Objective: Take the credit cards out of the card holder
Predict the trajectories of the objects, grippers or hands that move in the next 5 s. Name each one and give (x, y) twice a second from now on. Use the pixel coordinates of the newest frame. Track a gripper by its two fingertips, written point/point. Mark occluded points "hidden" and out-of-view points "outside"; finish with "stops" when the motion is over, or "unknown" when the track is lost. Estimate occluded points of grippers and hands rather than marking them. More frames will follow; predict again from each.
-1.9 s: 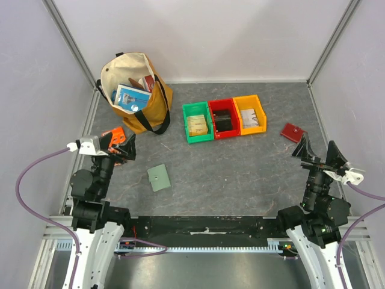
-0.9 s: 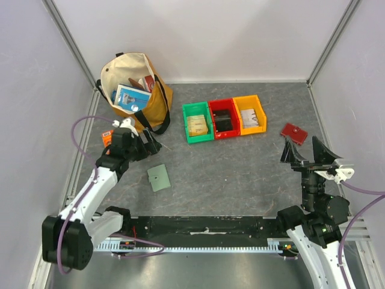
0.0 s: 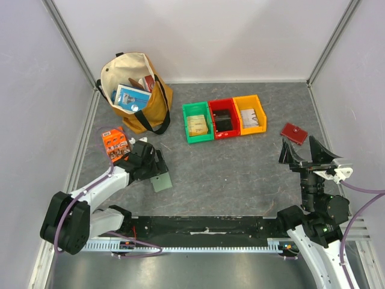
green card holder: (161, 178) (180, 184) (180, 184) (185, 185) (188, 186) (188, 181) (196, 175) (203, 168) (203, 169) stops
robot's left gripper: (151, 175)/(167, 170) (170, 178)/(185, 173) (169, 178)/(181, 173) (176, 179)/(183, 175) (179, 180)/(185, 176) (174, 168)/(187, 167) (174, 171)/(187, 169) (183, 171)/(196, 171) (191, 170)/(202, 172) (189, 171)/(201, 171) (192, 173)/(199, 173)
robot's right gripper: (285, 135)/(309, 134) (247, 131)/(266, 124) (212, 161)/(224, 159) (195, 186)/(204, 186) (196, 186)/(196, 186) (196, 179)/(196, 179) (207, 167)/(207, 167) (211, 168)/(211, 168) (211, 170)/(211, 170) (211, 170)/(217, 170) (210, 168)/(221, 169)

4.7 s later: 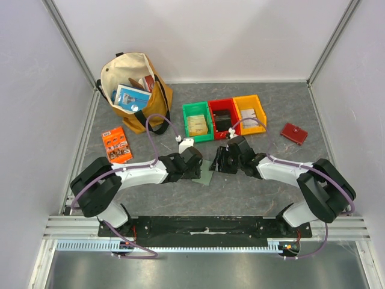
robot's left gripper: (187, 172)/(198, 172) (197, 173)/(197, 173) (193, 177)/(193, 177) (194, 178)/(194, 178) (196, 170)/(205, 168) (196, 175)/(205, 175) (202, 175)/(209, 177) (206, 175)/(206, 175) (189, 174)/(189, 174) (184, 179)/(184, 179) (185, 180)/(185, 180)
robot's right gripper: (210, 169)/(219, 170) (212, 168)/(223, 171) (206, 169)/(215, 171) (208, 172)/(208, 172) (211, 173)/(211, 173) (212, 173)/(212, 173) (213, 175)/(213, 175) (213, 174)/(213, 174) (212, 174)/(212, 174) (207, 171)/(224, 168) (197, 179)/(214, 171)

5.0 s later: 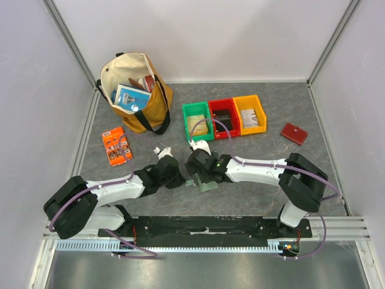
green card holder: (206, 179) (208, 178) (210, 177) (205, 177) (198, 178) (197, 179) (196, 177) (203, 174) (209, 176) (204, 178) (202, 179)
robot's left gripper: (185, 180)/(185, 180) (185, 181)/(185, 181) (181, 181)/(181, 181) (172, 181)/(175, 180) (171, 172)/(183, 169) (177, 180)/(182, 179) (183, 174)/(183, 174) (201, 159)/(201, 159) (192, 171)/(192, 171) (179, 179)/(179, 179) (177, 180)/(177, 180)
robot's right gripper: (196, 179)/(214, 171) (202, 177)/(219, 168) (224, 165)/(231, 163) (226, 173)/(232, 171) (214, 163)/(229, 159) (191, 167)/(206, 160) (200, 170)/(215, 164) (214, 164)/(230, 160) (211, 165)/(218, 163) (211, 168)/(216, 166) (198, 174)/(202, 173)

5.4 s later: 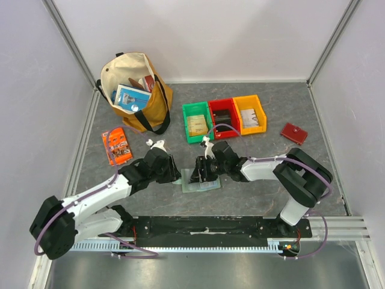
robot's left gripper: (173, 176)/(180, 175) (177, 171)/(182, 170) (187, 169)/(189, 168) (190, 168)/(192, 168) (190, 177)/(190, 177) (192, 177)/(193, 176) (196, 177)/(200, 175) (199, 179)/(201, 178) (201, 180)/(202, 179) (199, 180)/(199, 180) (197, 182)/(197, 182)
robot's right gripper: (189, 182)/(197, 180) (189, 181)/(196, 179) (194, 173)/(196, 173) (194, 178)/(195, 178) (200, 172)/(201, 171) (209, 174)/(211, 173) (209, 174)/(210, 174) (209, 174)/(211, 174) (210, 174)/(211, 174) (210, 174)/(210, 174) (212, 177)/(214, 177)

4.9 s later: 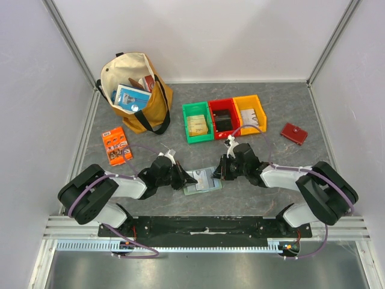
silver-white credit card: (202, 180) (202, 180) (202, 181) (201, 181) (191, 182) (186, 169) (193, 163) (197, 165) (199, 159) (227, 133) (254, 112)
robot's left gripper: (197, 182)/(197, 182) (197, 181)/(197, 181) (196, 182)/(198, 181) (198, 181)/(198, 181) (187, 183)/(187, 183) (184, 170)/(184, 170) (190, 164)/(190, 164) (193, 167)/(193, 167) (191, 163)/(192, 166) (177, 151)/(187, 156) (169, 152)/(180, 155)
robot's right gripper: (212, 176)/(213, 176) (207, 173)/(209, 173) (207, 178)/(209, 178) (209, 178)/(210, 178) (212, 177)/(214, 177) (207, 154)/(219, 148) (207, 163)/(214, 153) (206, 163)/(207, 156) (205, 159)/(205, 159) (238, 121)/(238, 121) (262, 110)/(262, 110)

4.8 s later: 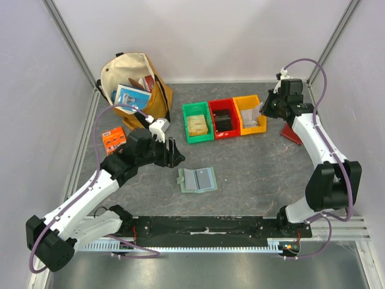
silver-white credit card: (257, 111) (248, 113) (248, 116) stops
robot's left gripper: (173, 155)/(184, 158) (164, 151)/(177, 154) (167, 153)/(179, 157) (173, 157)/(184, 159) (175, 159)/(185, 161) (178, 159)/(188, 160) (188, 168)/(196, 169) (185, 179)/(189, 180) (184, 184)/(187, 184) stops
robot's right gripper: (261, 111)/(261, 111) (252, 112)/(252, 112) (250, 118)/(253, 119) (257, 105)/(264, 106) (249, 120)/(252, 120) (250, 115)/(254, 116) (223, 136)/(231, 136) (202, 168)/(210, 166) (201, 177)/(209, 175) stops

